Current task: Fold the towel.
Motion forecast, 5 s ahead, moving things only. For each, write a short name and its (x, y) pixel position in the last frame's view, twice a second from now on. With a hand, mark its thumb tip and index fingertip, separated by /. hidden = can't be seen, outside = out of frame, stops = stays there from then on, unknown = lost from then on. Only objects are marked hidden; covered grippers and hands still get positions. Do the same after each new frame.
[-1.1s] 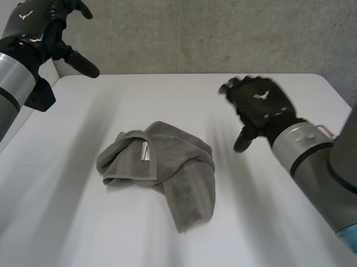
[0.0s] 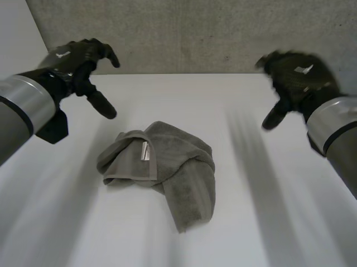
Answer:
gray towel: (165, 167) (165, 167) (162, 145) (150, 68) (150, 129) (156, 144) (164, 152) (158, 158) (163, 163) (171, 166) (174, 168)
left robot hand: (113, 115)/(117, 66) (137, 167)/(161, 145) (127, 145)/(139, 129) (70, 50)/(69, 38) (79, 117)/(80, 106) (68, 126)/(70, 115) (64, 109)/(64, 98) (72, 99)/(70, 84) (87, 136)/(89, 103) (104, 208)/(120, 167) (115, 205)/(126, 176)
right robot hand: (267, 126)/(258, 66) (212, 233)/(175, 188) (203, 230)/(176, 205) outside (238, 143)/(230, 132) (273, 143)/(266, 133) (315, 105)/(308, 92) (289, 120)/(282, 106) (263, 158)/(253, 132) (277, 175)/(254, 128) (289, 187)/(253, 144)

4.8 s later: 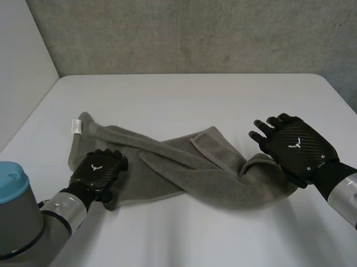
gray towel: (173, 167) (176, 169) (183, 170) (181, 174) (180, 176) (180, 176) (179, 174) (177, 171) (175, 165) (174, 159) (174, 152)
left robot hand: (110, 204)/(125, 169) (122, 206)/(128, 187) (104, 179)/(107, 164) (92, 168)/(94, 154) (85, 161)/(87, 150) (85, 162)/(87, 151) stops
right robot hand: (289, 179)/(251, 134) (290, 199)/(255, 159) (289, 210)/(253, 174) (281, 240)/(240, 202) (275, 256)/(233, 221) (275, 251)/(236, 223) (277, 243)/(239, 218) (278, 234)/(243, 209) (284, 220)/(253, 195) (292, 205)/(265, 178) (295, 190)/(272, 164)

